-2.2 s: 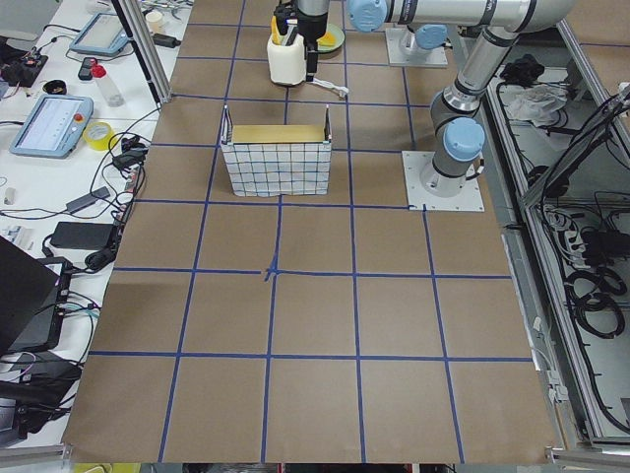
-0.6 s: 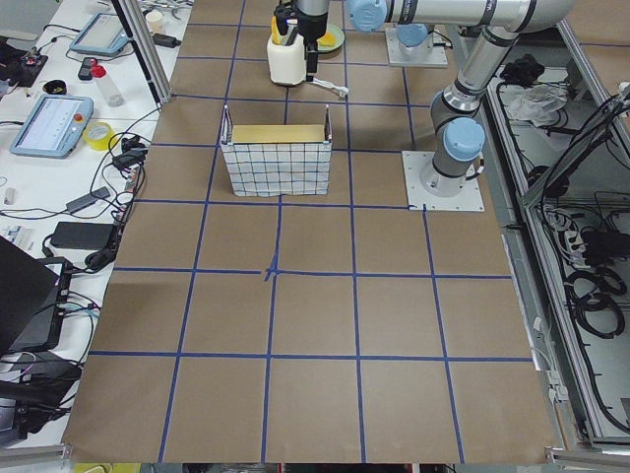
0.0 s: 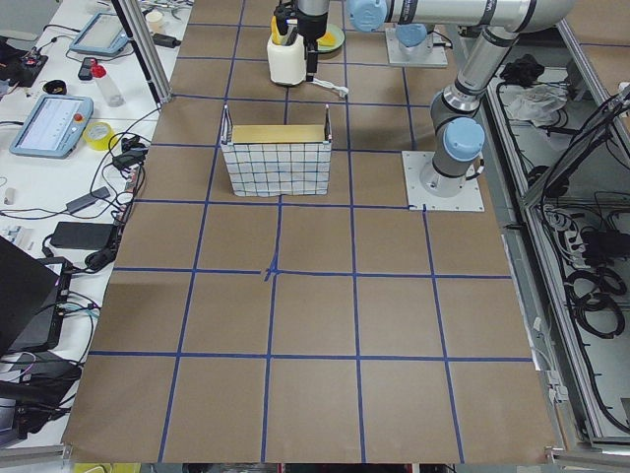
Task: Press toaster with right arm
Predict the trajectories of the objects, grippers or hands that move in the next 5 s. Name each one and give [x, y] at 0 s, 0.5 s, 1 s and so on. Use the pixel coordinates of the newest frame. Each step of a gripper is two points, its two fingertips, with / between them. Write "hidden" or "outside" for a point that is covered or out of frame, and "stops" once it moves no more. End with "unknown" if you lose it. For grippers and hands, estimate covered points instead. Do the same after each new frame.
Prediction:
robot's right gripper: outside [288, 7]/[288, 7] [293, 16]/[293, 16] [295, 21]/[295, 21] [293, 24]/[293, 24] [294, 26]/[294, 26] [296, 31]/[296, 31] [293, 21]/[293, 21] outside outside outside

